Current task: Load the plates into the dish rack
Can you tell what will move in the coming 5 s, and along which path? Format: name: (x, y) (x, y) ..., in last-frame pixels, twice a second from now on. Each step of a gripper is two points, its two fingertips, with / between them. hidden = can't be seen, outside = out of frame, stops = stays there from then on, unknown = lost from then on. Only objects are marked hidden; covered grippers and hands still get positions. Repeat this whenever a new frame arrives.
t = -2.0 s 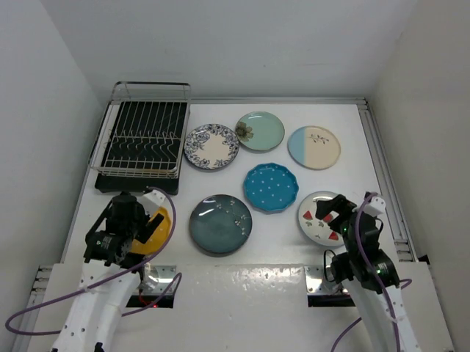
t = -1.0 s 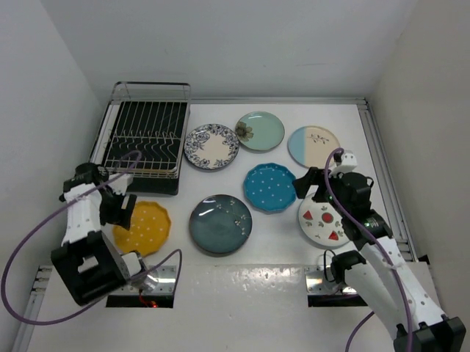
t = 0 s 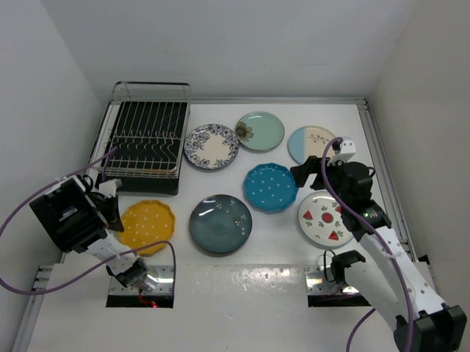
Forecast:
yellow polka-dot plate: (146, 227) (148, 221) (172, 196) (152, 121) (102, 120) hidden (92, 125) (105, 136) stops
robot's left gripper: (123, 231)/(123, 231) (123, 212)/(123, 212) (164, 183)/(164, 183) (117, 110)/(117, 110) (68, 112)/(68, 112) (65, 113)/(65, 113) (77, 121)/(77, 121) (86, 132)/(88, 133) (75, 112)/(102, 119) (114, 113)/(140, 124) (150, 128)/(171, 143)
robot's right gripper: (292, 167)/(313, 165) (293, 166)/(314, 164) (295, 164)/(317, 163) (297, 165)/(319, 163) (296, 164)/(318, 163) (300, 162)/(322, 163) (297, 169)/(318, 171) (295, 172)/(317, 174) (289, 190)/(303, 194) (292, 187)/(292, 187) (289, 192)/(289, 192)

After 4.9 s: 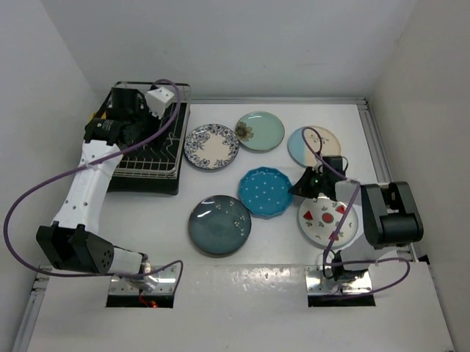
blue polka-dot plate: (266, 191) (267, 180) (265, 177) (263, 176) (258, 175) (179, 88) (120, 122) (111, 127) (115, 134) stops
robot's left gripper: (144, 127)/(166, 141) (191, 145)/(205, 161) (224, 160)/(235, 172) (241, 175)/(247, 180) (240, 171)/(242, 172) (158, 83)/(163, 85) (99, 122)/(105, 123) (94, 126)/(100, 127) (100, 137)/(106, 137) (98, 135)/(112, 135) (98, 113)/(120, 116)
robot's right gripper: (289, 191)/(289, 191) (292, 183)/(292, 183) (290, 181)/(290, 181) (288, 182)/(288, 182) (284, 182)/(284, 183) (283, 168)/(288, 173) (281, 166)/(287, 171) (280, 172)/(287, 175) (281, 176)/(289, 179) (309, 178)/(328, 191) (346, 214)/(360, 235)

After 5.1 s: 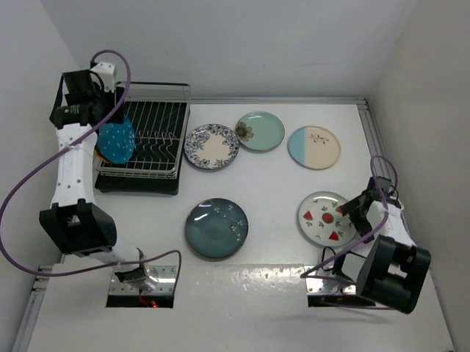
white watermelon-pattern plate: (328, 219) (318, 189) (296, 194) (289, 192) (286, 189) (273, 177) (254, 181) (248, 182) (203, 130) (138, 114) (122, 128)
robot's left gripper: (99, 111)/(120, 114) (99, 111)/(121, 115) (101, 112)/(123, 116) (102, 111)/(125, 115) (126, 112)/(146, 121) (209, 138)/(218, 153) (228, 163)/(237, 172) (231, 170)/(231, 170) (188, 121)/(189, 122) (114, 102)/(115, 102) (109, 122)/(110, 122)
robot's right gripper: (345, 216)/(359, 237) (336, 209)/(336, 209) (318, 210)/(318, 210) (312, 204)/(313, 205) (307, 204)/(307, 204) (295, 187)/(295, 187) (278, 189)/(278, 189) (273, 190)/(273, 190) (265, 169)/(275, 174) (267, 176)/(280, 181) (260, 169)/(274, 173)

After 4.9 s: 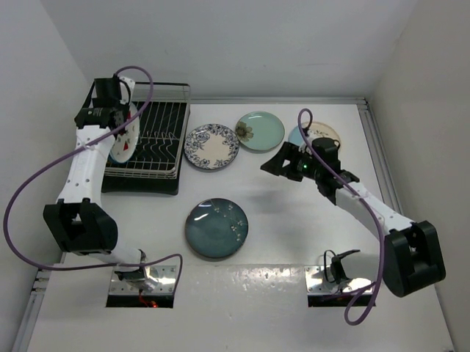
white watermelon-pattern plate: (124, 132) (113, 114) (118, 128) (121, 135) stops
mint green flower plate: (260, 131) (260, 131) (260, 131) (260, 131) (260, 131) (260, 131) (258, 128) (256, 125) (264, 144) (264, 173) (264, 174)
robot's left gripper: (109, 126)/(110, 126) (98, 107)/(99, 107) (103, 125)/(104, 126) (102, 133)/(111, 134) (106, 103)/(129, 108) (128, 111)/(149, 118) (125, 117)/(146, 125) (124, 118)/(145, 126) (124, 115)/(146, 124) (137, 116)/(157, 126) (141, 117)/(160, 127)
robot's right gripper: (262, 167)/(276, 171) (263, 171)/(278, 174) (266, 176)/(281, 179) (268, 177)/(286, 181) (298, 156)/(320, 166) (278, 140)/(295, 150) (269, 137)/(274, 144) (270, 138)/(270, 138) (280, 157)/(280, 157) (282, 185)/(285, 188) (282, 181)/(282, 181)

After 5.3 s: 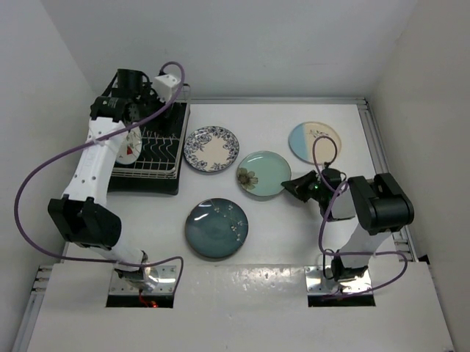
mint green flower plate: (264, 174) (259, 160) (254, 162) (238, 152) (152, 93) (128, 115) (127, 129) (126, 136) stops
robot's left gripper: (160, 119)/(178, 131) (213, 136)/(224, 148) (234, 149)/(241, 156) (232, 148)/(233, 148) (136, 86)/(136, 86) (114, 108)/(115, 108) (116, 126)/(116, 126) (102, 128)/(120, 130) (96, 113)/(120, 116) (102, 118)/(125, 121) (106, 118)/(128, 122)
robot's right gripper: (283, 183)/(283, 183) (282, 170)/(282, 170) (276, 171)/(276, 171) (271, 165)/(274, 170) (255, 166)/(265, 170) (255, 175)/(267, 178) (256, 177)/(268, 180) (249, 165)/(263, 167) (231, 152)/(242, 159) (227, 150)/(236, 158) (232, 204)/(242, 201)

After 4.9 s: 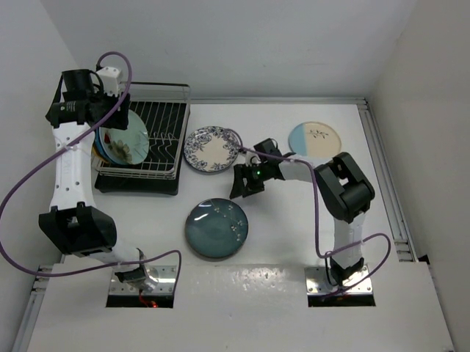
dark teal plate: (217, 228) (216, 222) (215, 201) (211, 171) (210, 166) (148, 119) (130, 121) (133, 134) stops
robot's left gripper: (106, 118)/(128, 122) (108, 118)/(130, 122) (143, 118)/(163, 129) (192, 138)/(204, 150) (199, 153)/(199, 153) (132, 110)/(133, 110) (113, 118)/(114, 118) (126, 131)/(126, 131) (114, 120)/(138, 124) (115, 110)/(139, 116) (113, 115)/(137, 120)
robot's right gripper: (232, 197)/(243, 195) (232, 219)/(232, 219) (238, 198)/(238, 198) (236, 162)/(236, 162) (237, 159)/(240, 158) (238, 153)/(252, 153) (239, 159)/(254, 159) (243, 162)/(259, 163) (268, 159)/(288, 167) (249, 148)/(262, 154) (227, 150)/(233, 155)

